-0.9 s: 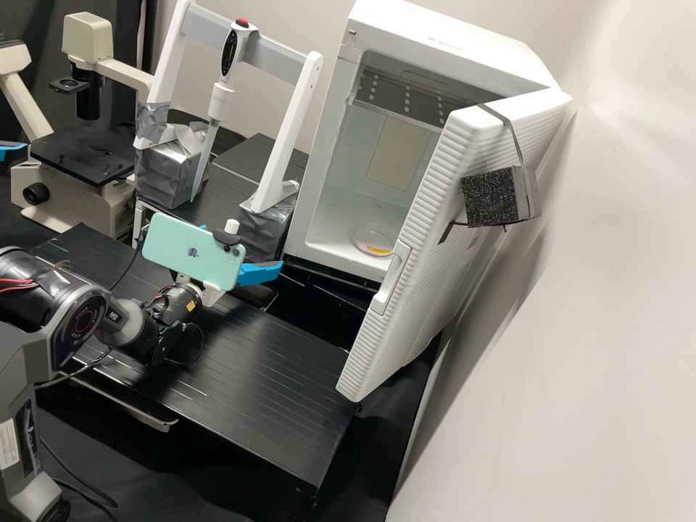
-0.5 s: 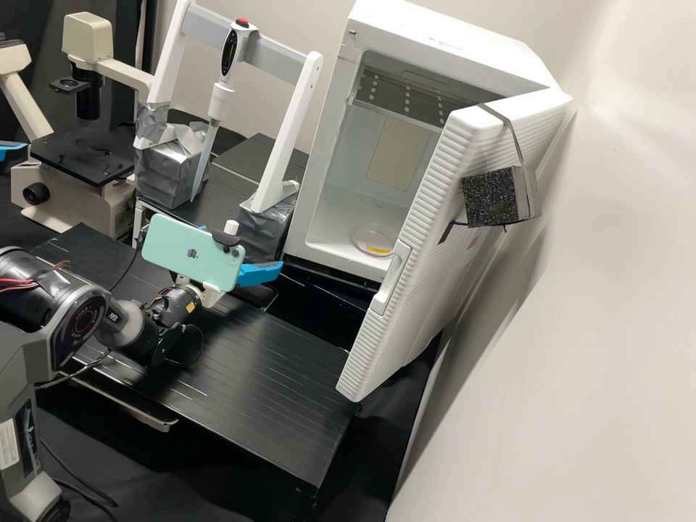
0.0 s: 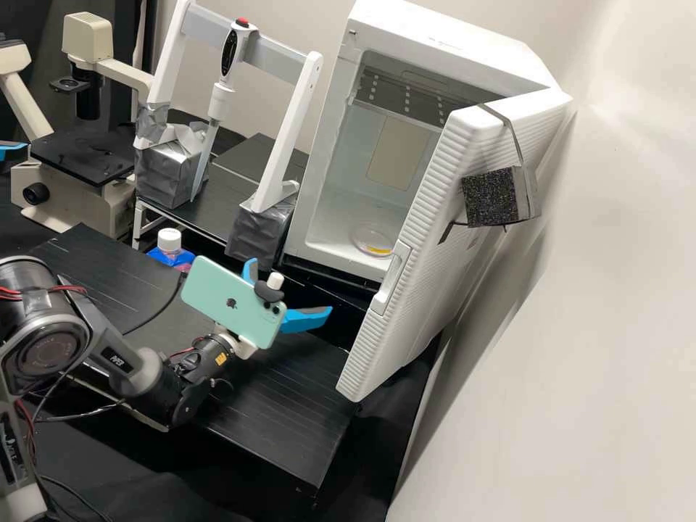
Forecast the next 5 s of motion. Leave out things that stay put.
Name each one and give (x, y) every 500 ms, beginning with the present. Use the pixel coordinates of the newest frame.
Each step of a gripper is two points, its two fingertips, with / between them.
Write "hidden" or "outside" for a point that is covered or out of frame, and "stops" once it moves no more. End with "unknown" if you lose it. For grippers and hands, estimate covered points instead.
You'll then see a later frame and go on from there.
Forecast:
clear petri dish with yellow contents: (373, 240) hidden hidden hidden hidden hidden hidden hidden hidden (309, 263) (204, 233)
robot's right gripper: (329, 312)/(255, 263) (389, 290)/(317, 238) (408, 268)/(340, 226) (402, 252)/(362, 230) (398, 252)/(359, 231) (399, 252)/(360, 231) (400, 253)/(360, 231) (398, 257)/(358, 232) (394, 280)/(353, 251) (337, 275)/(291, 248) (243, 240)/(187, 224)

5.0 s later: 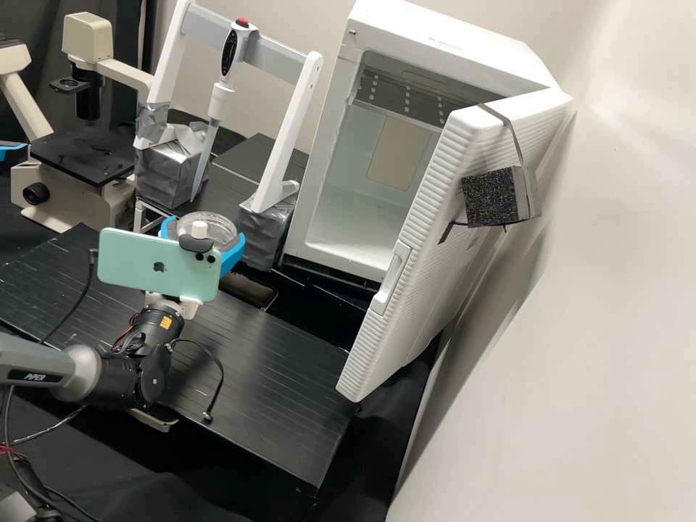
clear petri dish with yellow contents: (204, 233) (110, 200) hidden hidden hidden hidden hidden hidden hidden hidden (88, 144)
robot's right gripper: (243, 240)/(187, 224) (150, 201)/(87, 196) (121, 157)/(59, 155) (119, 142)/(63, 141) (100, 136)/(45, 135) (105, 146)/(53, 145) (107, 141)/(58, 139) (117, 138)/(60, 136) (135, 147)/(52, 145) (125, 120)/(29, 116) (119, 123)/(13, 117)

